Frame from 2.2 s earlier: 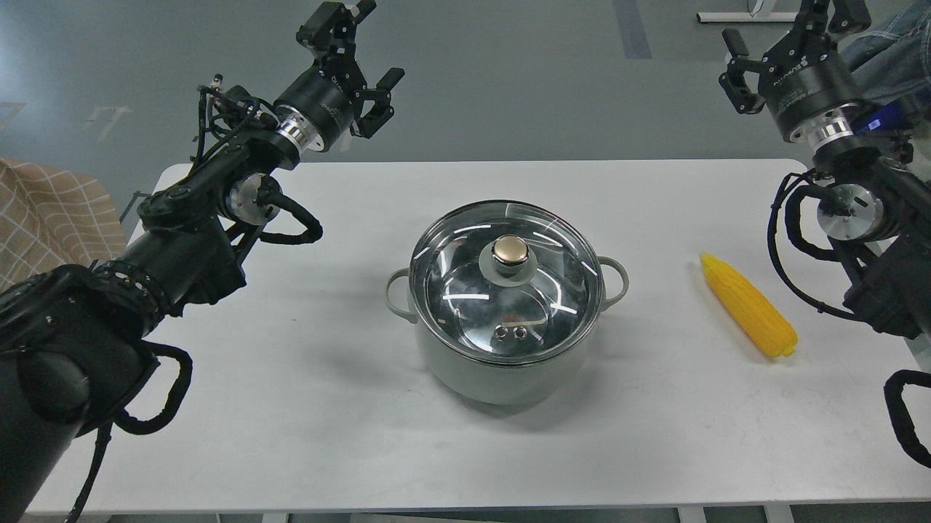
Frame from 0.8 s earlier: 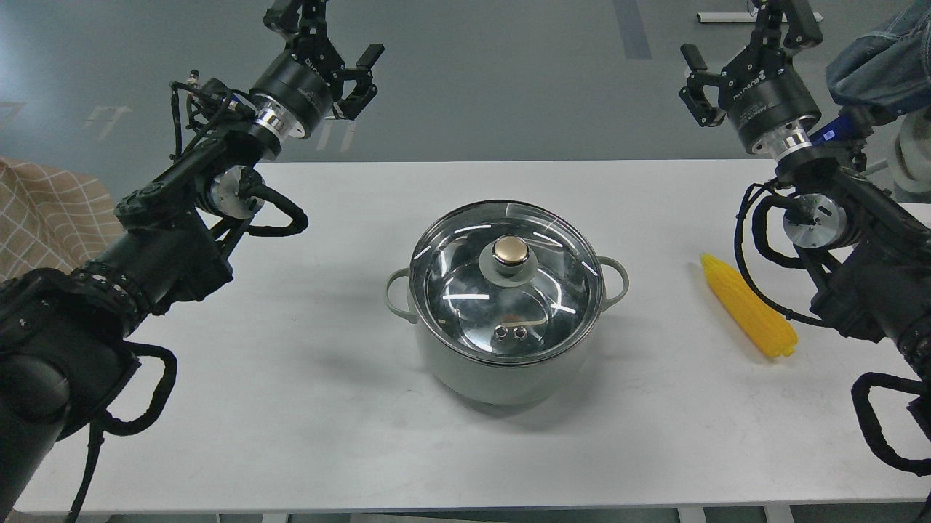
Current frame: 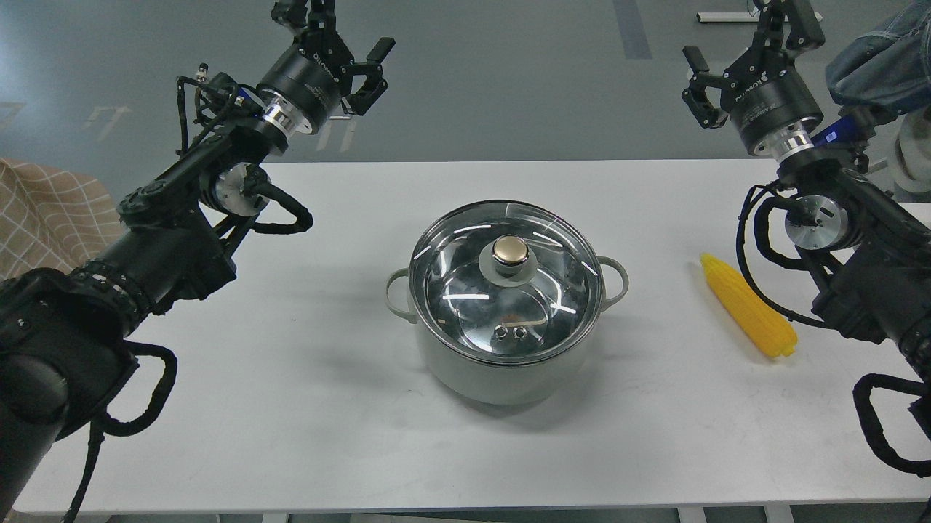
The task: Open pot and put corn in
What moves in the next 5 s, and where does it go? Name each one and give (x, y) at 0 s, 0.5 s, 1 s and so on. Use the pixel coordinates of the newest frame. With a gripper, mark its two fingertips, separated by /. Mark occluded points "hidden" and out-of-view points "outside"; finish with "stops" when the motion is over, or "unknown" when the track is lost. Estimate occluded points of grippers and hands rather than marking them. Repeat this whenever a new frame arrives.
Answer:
glass pot lid with gold knob: (506, 280) (506, 280) (506, 280) (506, 280) (506, 280) (508, 261) (481, 205) (348, 229) (251, 261) (230, 293) (231, 315)
robot's left gripper: outside/(389, 39) outside/(446, 4) (593, 132)/(554, 92) (547, 268)/(524, 208) (531, 283)/(511, 238) (525, 258)/(522, 250) (489, 173)/(484, 166) (319, 194)/(313, 187) (245, 238)/(237, 231) (234, 276)/(221, 269) (243, 294)/(212, 280)
robot's right gripper: outside/(687, 49) outside/(723, 48) (816, 0)/(755, 61) (810, 11)/(750, 70) (807, 13)/(747, 72) (803, 13)/(743, 72) (799, 20)/(740, 78) (795, 22)/(736, 80) stops

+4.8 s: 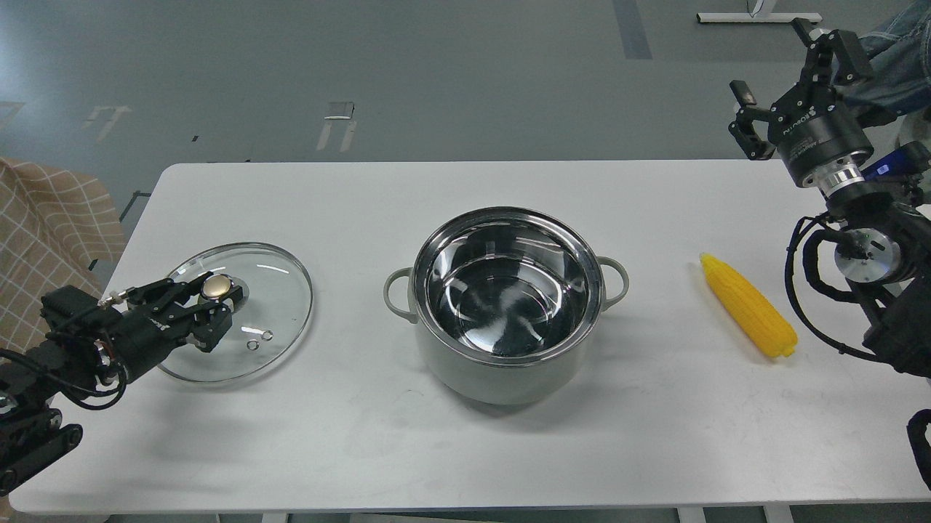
yellow corn cob: (749, 307) (749, 307) (749, 307) (749, 307) (749, 307) (749, 307) (744, 307) (715, 220) (574, 215) (512, 261) (505, 291)
robot's left gripper: (238, 289)/(220, 281) (246, 296)/(211, 280) (222, 158)/(190, 162) outside outside outside outside outside outside outside outside
robot's right gripper: (792, 26)/(734, 83) (791, 26)/(734, 84) (797, 22)/(739, 80) (778, 20)/(759, 82) (754, 227)/(803, 225) (728, 298)/(775, 287) (738, 309)/(740, 309) (709, 223)/(709, 223) (575, 212)/(575, 212) (508, 272)/(513, 265) (507, 304)/(524, 277)

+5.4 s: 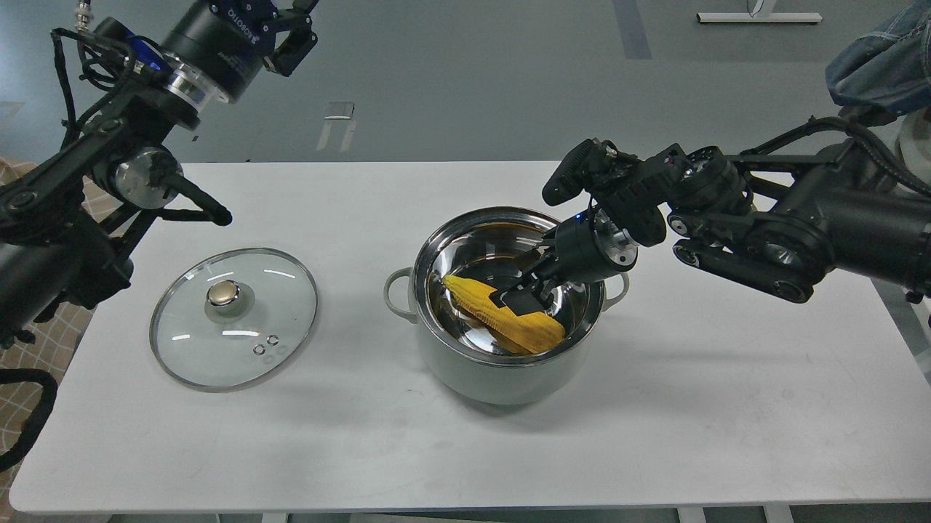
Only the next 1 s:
robot's left gripper: outside outside outside/(330, 21)
robot's right gripper: (503, 307)/(526, 273) (494, 95)/(541, 81) outside/(623, 26)

